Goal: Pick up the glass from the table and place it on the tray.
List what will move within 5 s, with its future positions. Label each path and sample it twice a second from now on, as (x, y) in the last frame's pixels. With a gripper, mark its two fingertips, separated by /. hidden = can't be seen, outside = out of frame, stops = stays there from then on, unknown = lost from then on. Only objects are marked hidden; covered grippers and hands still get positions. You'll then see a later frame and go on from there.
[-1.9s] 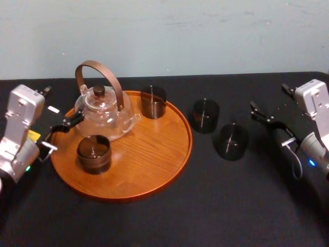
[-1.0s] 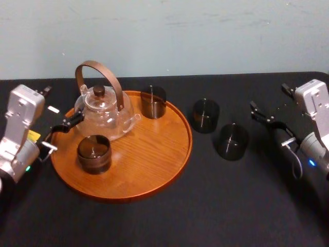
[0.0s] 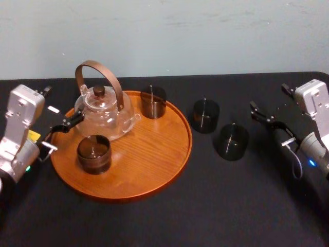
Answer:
robot's right gripper: (253, 100)/(283, 85) (255, 101)/(284, 86) (252, 109)/(280, 93) (239, 132)/(266, 113) (238, 139)/(264, 122) (235, 145)/(259, 129) (236, 145)/(260, 130) (228, 142)/(251, 128) (219, 142)/(241, 127) stops

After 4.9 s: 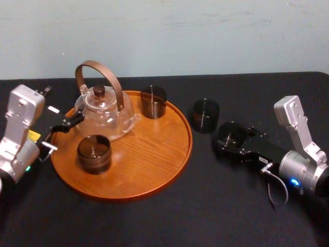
smoky glass cup: (231, 140) (233, 139) (233, 135) (230, 131) (220, 132) (203, 133) (181, 136) (167, 141) (153, 145) (146, 150) (144, 155)
robot's right gripper: (219, 139)/(239, 127) (220, 139)/(239, 126) (222, 134)/(242, 121) (214, 131)/(234, 116) (204, 134)/(223, 117) (187, 136)/(206, 118) (168, 139)/(186, 120) (149, 143)/(167, 123) (136, 148)/(153, 128) (131, 153)/(148, 134) (130, 158)/(146, 139)

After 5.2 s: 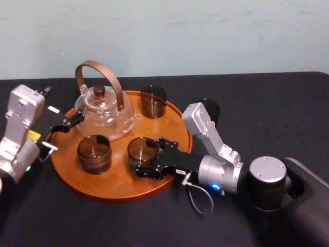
robot's right gripper: (129, 160)/(146, 141) (129, 160)/(146, 141) (129, 161)/(147, 140) (137, 149)/(156, 126) (155, 146)/(175, 123) (186, 144)/(207, 124) (216, 131)/(238, 117) (222, 118)/(245, 105) (215, 113)/(237, 101) (208, 112)/(230, 99) (204, 111)/(225, 98)

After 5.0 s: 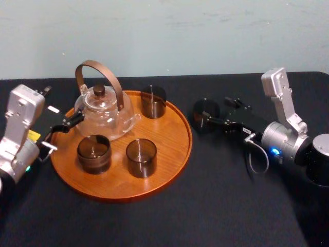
smoky glass cup: (206, 116) (206, 116) (205, 116) (205, 116) (206, 116) (204, 111) (191, 112) (178, 114) (171, 116) (167, 119) (165, 123)
robot's right gripper: (204, 111)/(225, 98) (197, 111)/(218, 98) (195, 111)/(215, 98) (196, 110)/(214, 99) (196, 111)/(214, 99) (197, 106)/(215, 94) (182, 107)/(200, 93) (167, 109)/(184, 95) (159, 112)/(176, 97) (156, 115)/(172, 100) (154, 119)/(171, 104)

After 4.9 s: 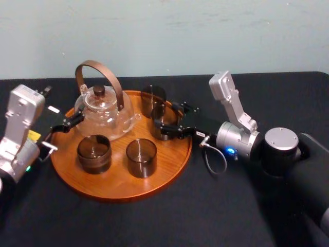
robot's right gripper: (155, 118)/(171, 103) (155, 119)/(171, 104) (154, 119)/(172, 102) (160, 108)/(179, 89) (186, 106)/(207, 88) (224, 99)/(247, 84) (240, 99)/(264, 86) stops

